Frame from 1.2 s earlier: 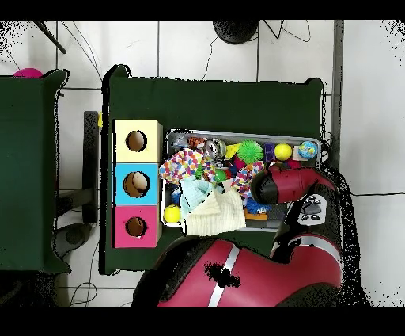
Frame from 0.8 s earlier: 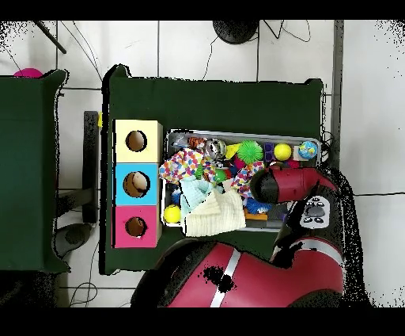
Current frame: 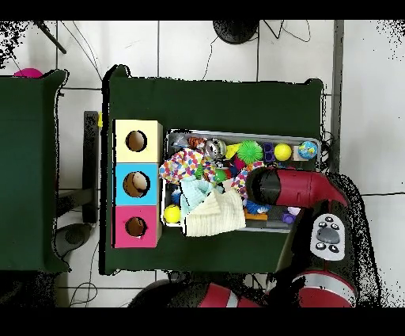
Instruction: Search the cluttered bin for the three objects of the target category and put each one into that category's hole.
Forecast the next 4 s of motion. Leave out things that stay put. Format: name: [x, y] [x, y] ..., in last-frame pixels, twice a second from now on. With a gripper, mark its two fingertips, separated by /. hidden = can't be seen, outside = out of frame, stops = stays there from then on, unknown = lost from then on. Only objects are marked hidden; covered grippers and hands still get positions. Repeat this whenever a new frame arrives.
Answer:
polka-dot cloth: [246, 178] [241, 175] [234, 175] [226, 176] [221, 177] stops
smooth green ball: [220, 176] [220, 176] [220, 175] hidden hidden [236, 172] [238, 172] hidden hidden
gripper: [286, 175]/[286, 175] [275, 175]/[275, 175] [251, 179]/[251, 179] [234, 186]/[234, 187] [221, 184]/[229, 194] [228, 183]/[235, 192] [235, 178]/[244, 187] [246, 161]/[256, 169] [267, 152]/[278, 160]

